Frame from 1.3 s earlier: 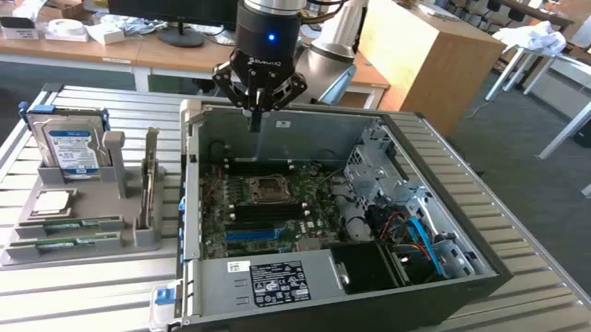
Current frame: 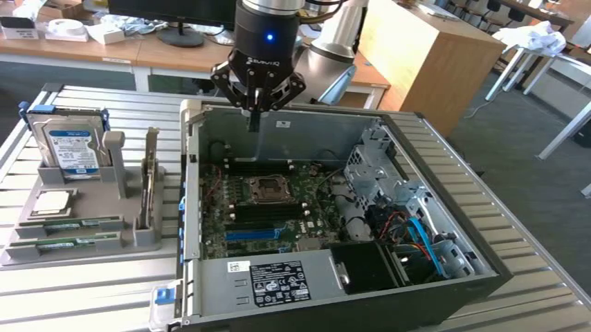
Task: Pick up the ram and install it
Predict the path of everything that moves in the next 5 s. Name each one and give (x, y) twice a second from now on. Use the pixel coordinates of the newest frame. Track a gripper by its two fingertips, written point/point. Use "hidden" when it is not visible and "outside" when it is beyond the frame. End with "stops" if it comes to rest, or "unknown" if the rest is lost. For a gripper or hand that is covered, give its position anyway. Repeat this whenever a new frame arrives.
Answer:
gripper: (253, 128)/(253, 128) (249, 128)/(249, 128) (245, 127)/(245, 127) (240, 126)/(240, 126) (235, 125)/(235, 125) (229, 125)/(229, 125) (224, 124)/(223, 124) (218, 123)/(218, 123) (213, 123)/(213, 123) (209, 122)/(208, 122) (204, 122)/(203, 122)

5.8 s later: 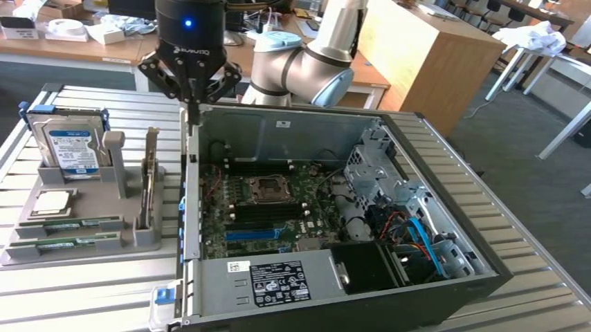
gripper: (194, 121)/(194, 121) (188, 120)/(188, 120) (182, 120)/(182, 120) (177, 119)/(177, 119) (172, 118)/(172, 118) (167, 117)/(167, 117) (161, 116)/(161, 116) (155, 115)/(155, 115) (149, 114)/(149, 114) (143, 113)/(143, 113) (136, 112)/(136, 112)

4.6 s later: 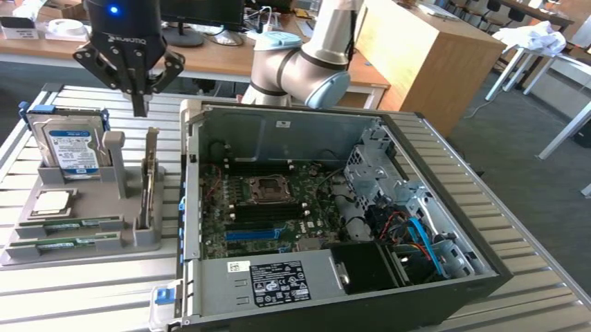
gripper: (142, 113)/(141, 113) (135, 112)/(134, 112) (127, 112)/(127, 112) (119, 111)/(119, 111) (111, 111)/(110, 111) (102, 110)/(102, 110) (94, 109)/(94, 109) (87, 109)/(86, 109) (80, 108)/(80, 108) (72, 108)/(72, 108) (64, 107)/(64, 107)

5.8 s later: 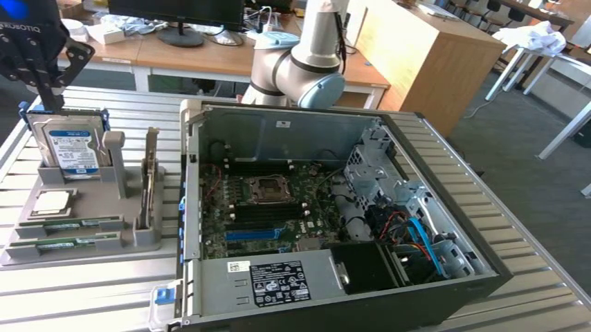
gripper: (56, 107)/(56, 107) (56, 107)/(56, 107) (55, 109)/(55, 109) (54, 111)/(53, 111) (52, 113)/(52, 113) (51, 115)/(50, 115) (49, 117)/(49, 117) (48, 118)/(48, 118) (46, 120)/(46, 120) (44, 123)/(44, 123) (42, 125)/(42, 125)

